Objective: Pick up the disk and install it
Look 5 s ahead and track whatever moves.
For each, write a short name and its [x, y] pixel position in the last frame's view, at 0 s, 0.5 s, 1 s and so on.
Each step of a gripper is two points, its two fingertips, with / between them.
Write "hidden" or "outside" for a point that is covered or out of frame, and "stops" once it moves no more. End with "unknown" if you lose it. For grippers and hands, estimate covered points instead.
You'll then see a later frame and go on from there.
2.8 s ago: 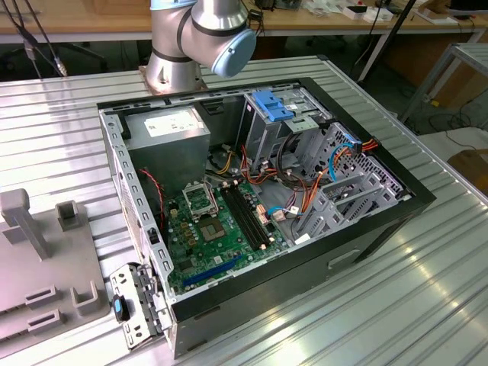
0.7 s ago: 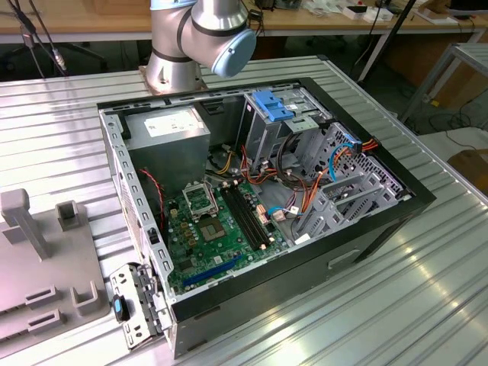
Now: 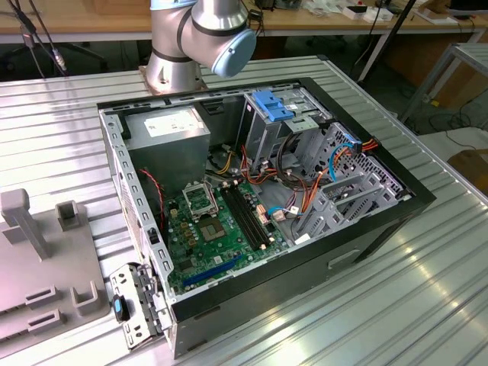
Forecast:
hard disk in blue caddy: hidden hidden hidden hidden hidden hidden [0, 64] [2, 61] [3, 58] [7, 56] [14, 55]

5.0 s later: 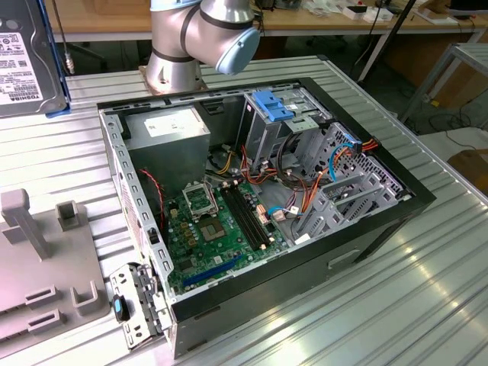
hard disk in blue caddy: [14, 55] [22, 54] [31, 54] [40, 53] [58, 53] [76, 53] [94, 52] [111, 52] [128, 52] [144, 52] [164, 54]
gripper: outside outside outside outside [12, 8]/[13, 20] [35, 9]/[37, 21] [61, 9]/[65, 21] [89, 10]/[94, 21] [114, 10]/[121, 21] [123, 12]/[129, 23] [137, 18]/[144, 29]

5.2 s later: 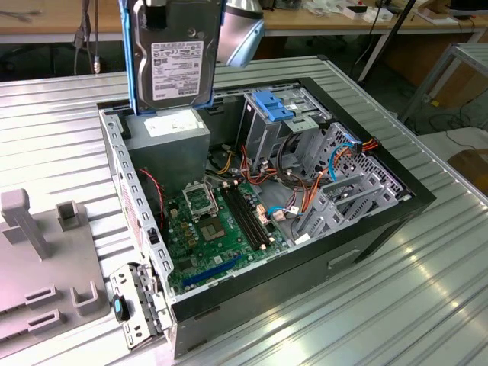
hard disk in blue caddy: [172, 55] [191, 56] [202, 63] [210, 69] [221, 72] [232, 75] [236, 76] [239, 77] [240, 77] [247, 77] [258, 77]
gripper: [148, 19]/[156, 30] [176, 22]/[184, 32] [183, 29]/[192, 41] [193, 38]/[202, 50] [205, 42]/[215, 54] [217, 46]/[227, 57] [223, 47]/[234, 59] [224, 47]/[234, 59] [224, 47]/[235, 59] [227, 48]/[238, 60] [245, 48]/[256, 59]

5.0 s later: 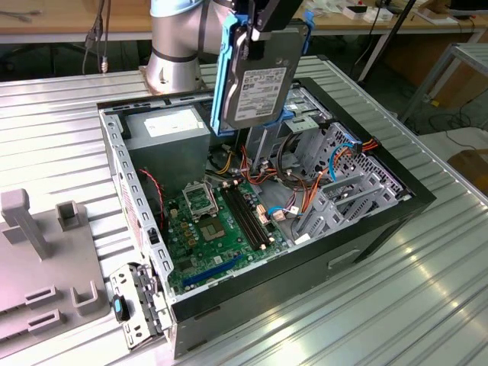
hard disk in blue caddy: [258, 77] [267, 85] [277, 96] [288, 106] [302, 107] [316, 111] [330, 117] [340, 123] [349, 128] [359, 134] [365, 138]
gripper: [245, 48]/[256, 59] [252, 52]/[264, 63] [266, 67]/[279, 80] [275, 75]/[289, 88] [292, 77]/[306, 90] [308, 77]/[322, 89] [323, 87]/[338, 100] [334, 97]/[349, 111] [348, 100]/[364, 114] [362, 105]/[378, 119] [371, 111]/[387, 124]

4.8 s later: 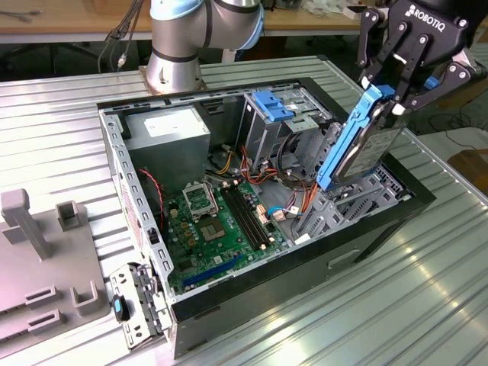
hard disk in blue caddy: [364, 137] [367, 140] [369, 142] [371, 144] [370, 147] stops
gripper: [369, 109]/[385, 123] [378, 111]/[394, 125] [378, 114]/[394, 127] [376, 117]/[392, 130] [375, 121]/[390, 134] [374, 123]/[389, 136] stops

